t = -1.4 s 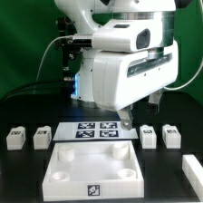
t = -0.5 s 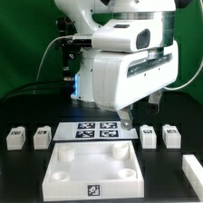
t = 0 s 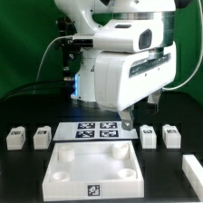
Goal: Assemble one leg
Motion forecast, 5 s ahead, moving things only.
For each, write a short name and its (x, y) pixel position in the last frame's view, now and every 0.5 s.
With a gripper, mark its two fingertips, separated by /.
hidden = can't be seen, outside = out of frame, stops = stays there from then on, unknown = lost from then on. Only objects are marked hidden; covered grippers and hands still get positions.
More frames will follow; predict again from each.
white square tabletop: (93, 170) (93, 170) (93, 170) (93, 171) (93, 173) (98, 175) (112, 177) (141, 183) (147, 184) stops
gripper: (132, 127)/(150, 114) (112, 125)/(114, 111) (93, 147)/(92, 132) (94, 158)/(93, 142) (93, 151)/(93, 149) (93, 151)/(93, 149) (101, 152)/(100, 150) (137, 160)/(137, 158) (140, 160)/(139, 158) (141, 167)/(137, 153) (141, 169)/(136, 151)

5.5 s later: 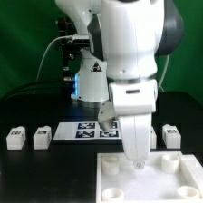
white table leg: (172, 136) (172, 136) (172, 136) (172, 136) (172, 136) (172, 136) (172, 136) (174, 136) (176, 136) (177, 136) (179, 128)
gripper: (139, 164)/(138, 147) (152, 143)/(169, 130) (157, 139)/(186, 130) (157, 135)/(188, 131) (165, 127)/(195, 124) (165, 129)/(195, 126) (164, 133)/(193, 130) (164, 136)/(193, 134) (172, 135)/(185, 134) (172, 135)/(185, 134) (172, 127)/(185, 125)

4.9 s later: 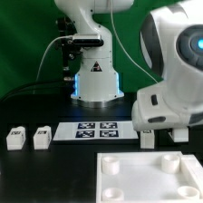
white table leg: (178, 132) (181, 111) (180, 105) (181, 110) (183, 114) (191, 121) (185, 144) (185, 160) (189, 166) (189, 169) (188, 170)
gripper: (172, 131)/(185, 129) (173, 110)/(187, 108) (172, 104)/(187, 101) (181, 90)/(198, 87) (173, 108)/(191, 105) (181, 114)/(199, 112) (175, 143)/(193, 140) (175, 156)/(193, 152) (180, 157)/(198, 154) (176, 165)/(194, 161) (177, 165)/(195, 161)

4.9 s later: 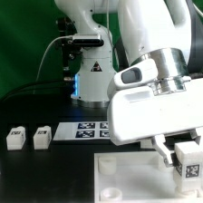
white table leg: (188, 170) (186, 170) (184, 169) (184, 169) (184, 169) (184, 169) (185, 167) (185, 167) (186, 168) (189, 170) (190, 171)
gripper: (177, 165)/(195, 161) (170, 168)/(201, 162) (165, 170)/outside (167, 167)/outside (172, 159)/outside (170, 164)/outside (178, 163)/(201, 155) (177, 162)/(197, 159) (176, 159)/(195, 164) (180, 159)/(193, 167) (177, 155)/outside

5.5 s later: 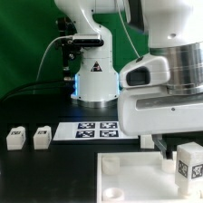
gripper: (174, 158)/outside (176, 172)/outside (183, 167)/outside (174, 163)/(192, 169) (179, 158)/(187, 168) (178, 154)/outside (168, 158)/outside (171, 166)/outside (179, 163)/(200, 163) (180, 160)/(190, 170) (179, 156)/(193, 173)

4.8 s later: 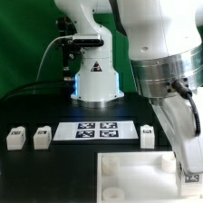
gripper: (182, 159)/(189, 170) (171, 161)/outside (167, 166)/outside (174, 167)/outside (183, 162)/(199, 170) (189, 162)/(194, 173) (178, 160)/outside (166, 168)/outside (174, 169)/outside (180, 165)/(196, 172) (181, 164)/(186, 174)

